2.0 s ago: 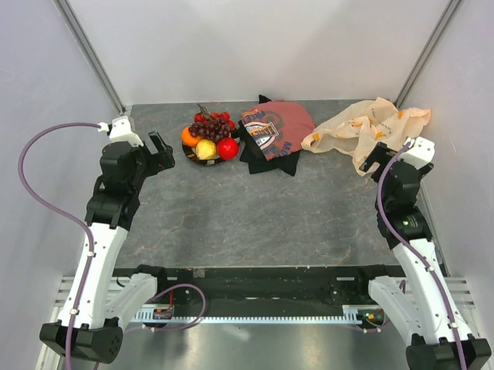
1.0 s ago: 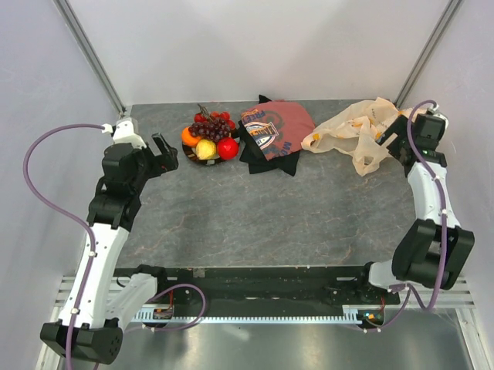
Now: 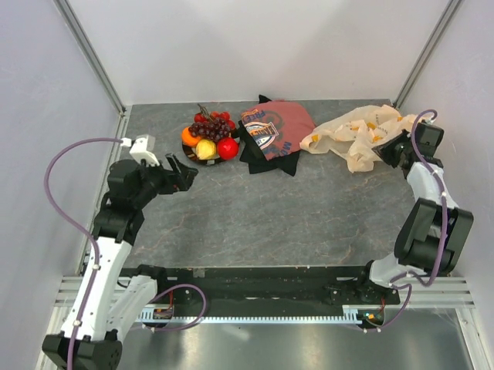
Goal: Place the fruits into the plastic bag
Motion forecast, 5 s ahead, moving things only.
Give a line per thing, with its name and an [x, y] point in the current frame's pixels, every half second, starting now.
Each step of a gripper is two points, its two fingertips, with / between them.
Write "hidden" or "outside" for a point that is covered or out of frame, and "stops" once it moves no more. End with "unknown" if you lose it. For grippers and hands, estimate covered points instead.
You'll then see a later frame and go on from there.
banana-print plastic bag: [364, 136] [355, 165] [347, 180] [346, 184] [345, 186] [340, 185] [330, 188] [323, 187] [319, 190] [315, 189] [307, 183]
robot's left gripper: [175, 172]/[196, 170] [250, 173]/[266, 182] [284, 165]/[298, 176] [296, 171]/[309, 181] [306, 180]/[307, 181] [291, 174]/[291, 174] [278, 176]/[278, 176] [270, 168]/[270, 168] [273, 159]/[273, 159] [273, 157]/[273, 157] [267, 157]/[267, 157]
robot's right gripper: [374, 150]/[374, 150] [346, 146]/[346, 146] [325, 168]/[325, 168] [322, 172]/[322, 172] [322, 174]/[322, 175] [342, 169]/[357, 187] [370, 190]/[386, 210] [370, 202]/[387, 220] [357, 212]/[375, 224] [344, 229]/[363, 239] [353, 235]/[354, 235]

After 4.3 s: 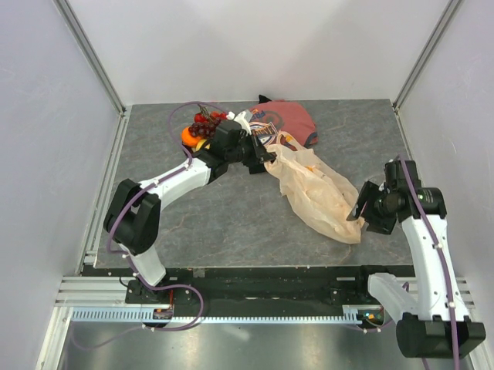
banana-print plastic bag: [317, 191] [310, 185] [302, 179] [295, 173] [301, 197] [305, 214] [301, 216] [298, 207] [281, 176] [271, 174] [276, 174]
robot's left gripper: [273, 156]/[273, 156] [271, 157]/[271, 157] [233, 160]/[233, 160] [225, 175]/[225, 175] [251, 222]/[251, 222] [247, 238]/[247, 238] [244, 236]/[244, 236] [234, 220]/[251, 228] [207, 168]/[225, 166] [221, 175]/[234, 169] [221, 175]/[221, 175]
robot's right gripper: [348, 218]/[366, 228] [348, 235]/[359, 240] [368, 207]/[368, 207] [374, 182]/[390, 187] [353, 161]/[373, 169] [257, 187]/[277, 182] [254, 207]/[274, 200] [270, 195]/[270, 195] [292, 145]/[292, 145] [289, 147]/[289, 147] [319, 137]/[319, 137]

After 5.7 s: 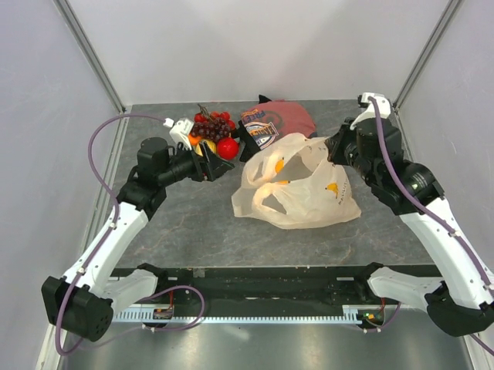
banana-print plastic bag: [297, 186] [312, 193] [311, 195] [310, 194] [312, 195] [313, 189] [314, 181] [311, 175] [308, 171] [307, 171] [305, 178]
robot's left gripper: [218, 163]/[233, 165] [222, 157]/[238, 161] [261, 181]/[271, 190] [268, 191]/[280, 198] [285, 178]/[285, 178] [304, 150]/[304, 150] [295, 146]/[295, 146] [287, 146]/[287, 145] [256, 124]/[269, 125] [195, 104]/[213, 100] [190, 118]/[200, 114]
robot's right gripper: [328, 140]/[328, 140] [317, 149]/[317, 149] [313, 149]/[313, 149] [310, 147]/[310, 147] [305, 155]/[325, 157] [312, 159]/[341, 161] [302, 156]/[330, 152] [315, 148]/[315, 148] [325, 135]/[325, 135] [319, 137]/[319, 137] [311, 138]/[311, 138]

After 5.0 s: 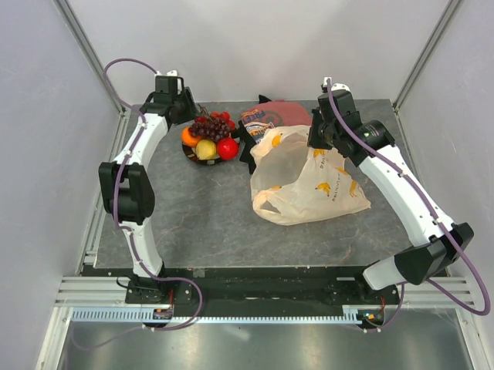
robot's left gripper: [190, 118]/[200, 114] [199, 128]/[206, 125] [200, 131]/[206, 128] [202, 130]/[204, 129] [204, 129]/[205, 129] [206, 124]/[206, 123] [205, 113]/[205, 113] [200, 126]/[206, 122] [197, 131]/[205, 125] [200, 130]/[207, 126] [202, 133]/[207, 129]

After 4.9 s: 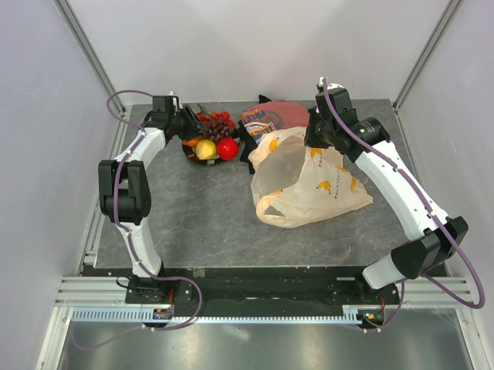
dark purple grape bunch: [213, 130] [214, 130] [215, 129] [212, 128] [210, 119] [215, 125] [233, 157] [264, 186] [279, 189] [279, 185] [283, 183]
robot's left gripper: [201, 133]/[208, 128] [204, 131]/[206, 130] [206, 130]/[206, 130] [205, 122]/[206, 122] [204, 107]/[204, 107] [208, 103]/[208, 103] [224, 142]/[224, 142] [251, 177]/[251, 177] [280, 178]/[280, 178] [278, 174]/[278, 174] [296, 178]/[297, 178]
robot's right gripper: [307, 139]/[307, 139] [307, 138]/[307, 138] [307, 138]/[307, 138] [307, 138]/[307, 138] [307, 138]/[307, 138] [306, 135]/[306, 135] [303, 136]/[303, 136] [297, 140]/[297, 140] [295, 148]/[295, 148] [291, 148]/[291, 148] [286, 152]/[286, 152]

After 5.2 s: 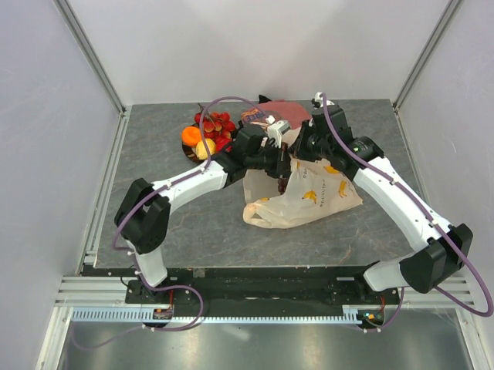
banana-print plastic bag: [299, 183] [306, 186] [305, 186] [305, 186] [305, 185] [302, 184] [298, 182] [295, 180] [296, 179] [281, 185] [262, 193]
robot's left gripper: [301, 174]/[301, 175] [295, 180]/[304, 183] [258, 161]/[274, 169] [253, 156]/[271, 168] [272, 159]/[272, 159] [273, 170]/[273, 170] [272, 176]/[272, 176] [268, 176]/[268, 176] [264, 176]/[264, 176] [261, 178]/[261, 178] [246, 147]/[246, 147]
robot's right gripper: [289, 151]/[289, 151] [292, 154]/[292, 154] [289, 157]/[289, 157] [293, 157]/[293, 157] [297, 158]/[297, 158] [290, 142]/[295, 142] [304, 150]/[329, 150] [251, 234]/[272, 225] [251, 241]/[273, 233] [271, 226]/[271, 226] [324, 138]/[324, 138]

